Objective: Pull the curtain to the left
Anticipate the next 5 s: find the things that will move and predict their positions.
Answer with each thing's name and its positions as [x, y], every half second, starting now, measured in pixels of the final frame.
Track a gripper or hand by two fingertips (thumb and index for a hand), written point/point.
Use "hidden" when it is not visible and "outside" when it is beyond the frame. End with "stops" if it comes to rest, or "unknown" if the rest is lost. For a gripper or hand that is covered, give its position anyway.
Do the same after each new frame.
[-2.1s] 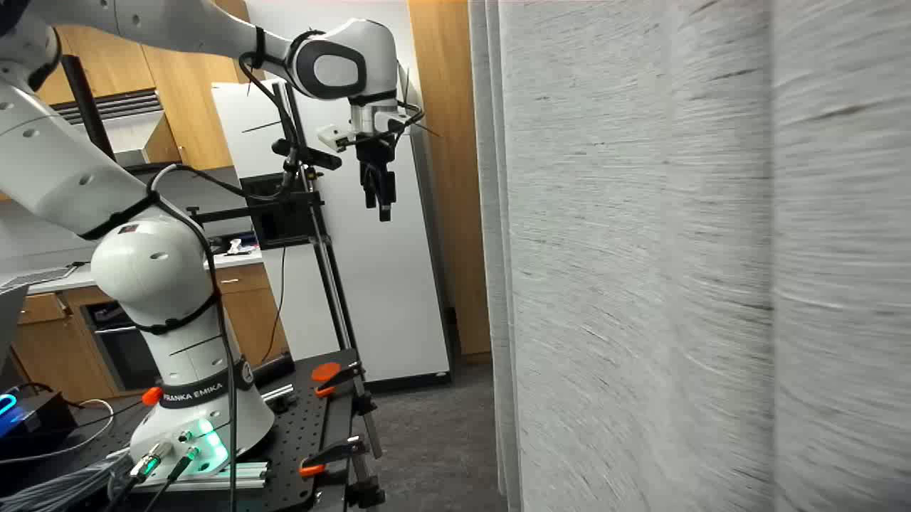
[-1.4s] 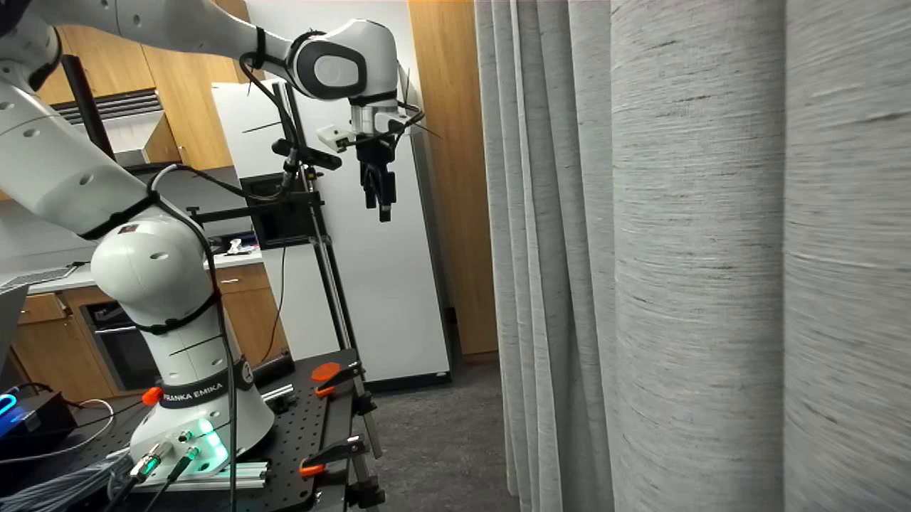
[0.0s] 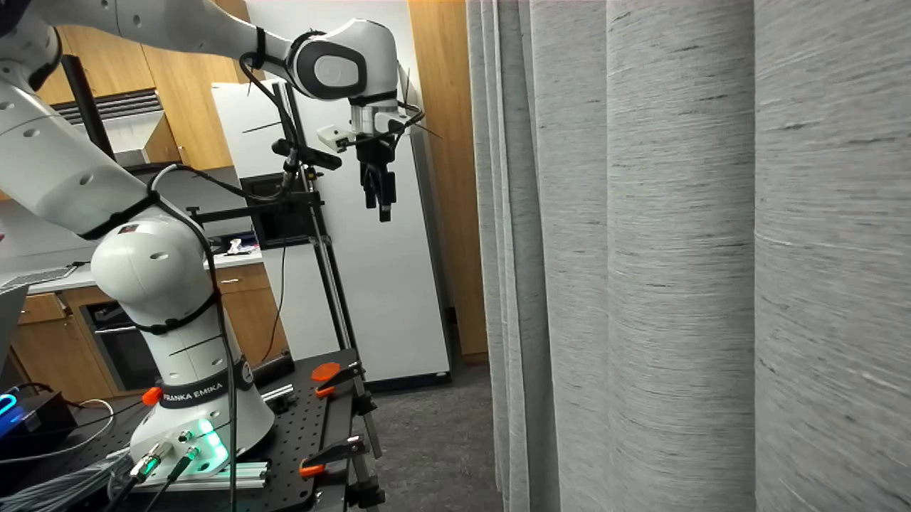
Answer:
gripper: [385, 221]/[372, 209] [385, 221]/[372, 209] [390, 218]/[378, 208] [396, 191]/[388, 187] [382, 175]/[380, 173] [383, 177]/[382, 175] [383, 180]/[393, 176] [379, 170]/[409, 162] [383, 174]/[411, 167] [395, 170]/[431, 162] [422, 115]/[474, 118]

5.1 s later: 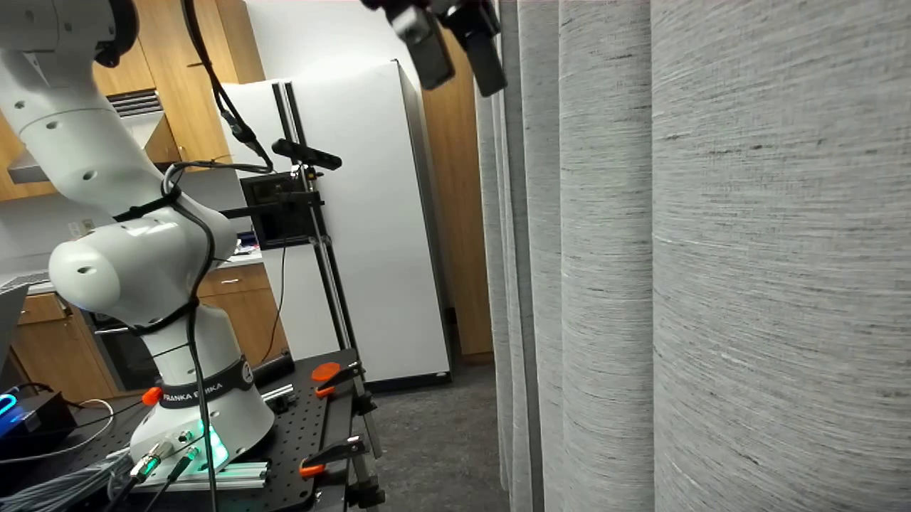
grey fabric curtain: [700, 256] [700, 256] [699, 256] [701, 256] [702, 256] [701, 256] [699, 256] [696, 256] [694, 256] [673, 256] [602, 256]
human hand: outside outside outside outside outside outside outside outside outside [9, 175]/[23, 179] [60, 168]/[84, 166]
gripper: [441, 80]/[494, 92] outside outside outside outside outside outside outside outside outside outside

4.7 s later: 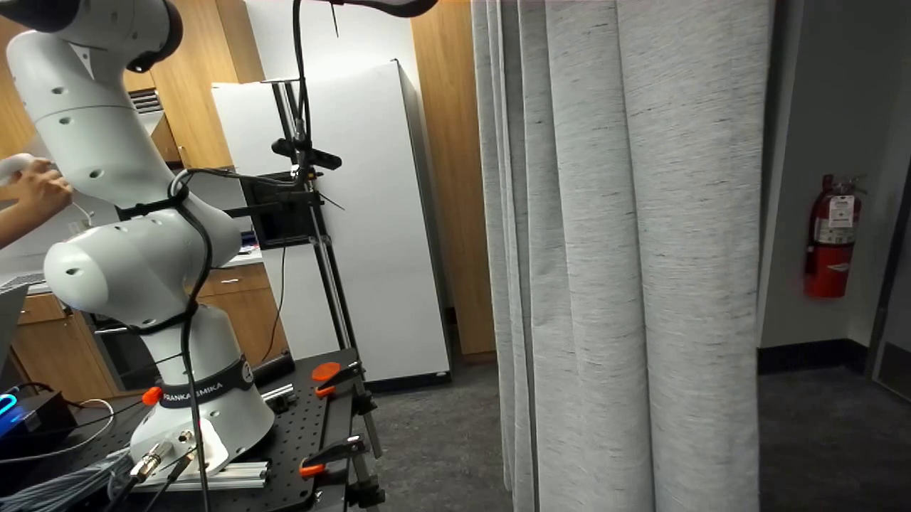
grey fabric curtain: [628, 256] [580, 256] [554, 256] [538, 256] [534, 256] [533, 256] [533, 256] [536, 256] stops
human hand: [26, 165]/[51, 162] [90, 171]/[113, 169] [122, 181]/[145, 178] [130, 186]/[153, 183] [129, 185]/[152, 182] [127, 184]/[150, 181] [126, 182]/[148, 179] [96, 179]/[120, 177] [57, 184]/[81, 178] [45, 185]/[70, 176] [41, 185]/[69, 174]
gripper: outside outside outside outside outside outside outside outside outside outside [524, 35]/[520, 40]

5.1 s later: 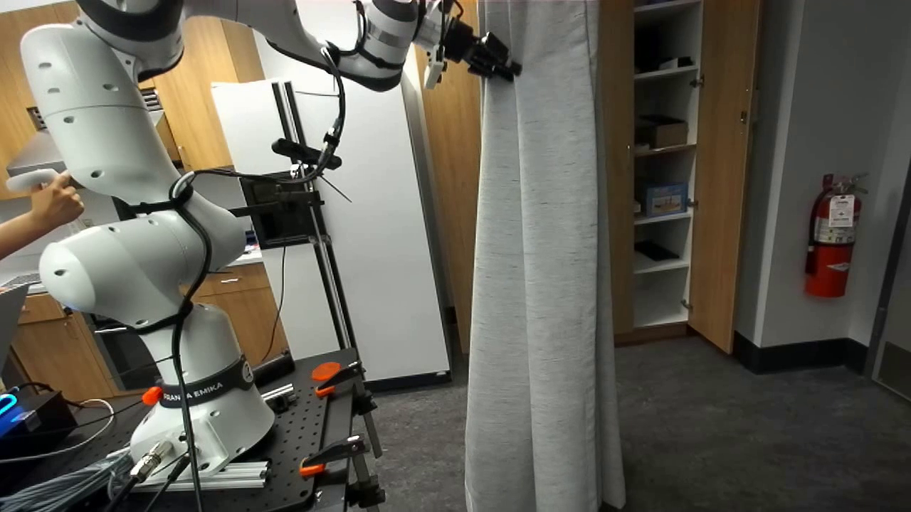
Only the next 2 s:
grey fabric curtain: [542, 256] [549, 256] [559, 256] stops
human hand: [40, 185]/[68, 174] [33, 177]/[72, 169] [11, 192]/[37, 205] outside outside
gripper: [520, 69]/[514, 75] [501, 143]/[488, 152] [499, 156]/[486, 165] stops

